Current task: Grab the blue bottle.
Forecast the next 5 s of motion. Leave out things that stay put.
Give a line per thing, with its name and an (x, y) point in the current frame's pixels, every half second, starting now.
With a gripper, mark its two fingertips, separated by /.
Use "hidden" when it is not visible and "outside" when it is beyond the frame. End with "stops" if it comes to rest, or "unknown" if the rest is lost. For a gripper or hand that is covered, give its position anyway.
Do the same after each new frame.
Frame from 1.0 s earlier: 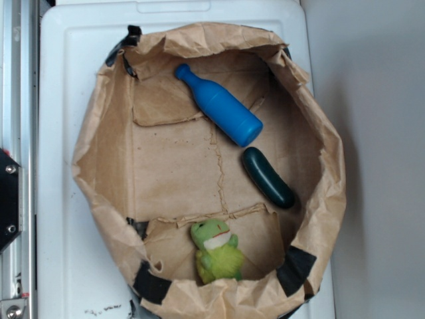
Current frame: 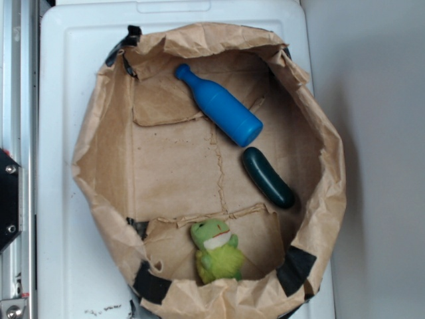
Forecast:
blue plastic bottle: (222, 108) (222, 108) hidden hidden (222, 108) (222, 108) (222, 108) (223, 108) (224, 108) (217, 118) (211, 128)
black robot gripper: outside (10, 199)/(73, 156) (143, 146)/(212, 100) (159, 143)/(229, 97) (126, 152)/(185, 113) (159, 144)/(214, 107) (191, 137)/(244, 102) (211, 133)/(254, 103) (220, 132)/(251, 108) (213, 141)/(244, 117) (206, 150)/(236, 126)

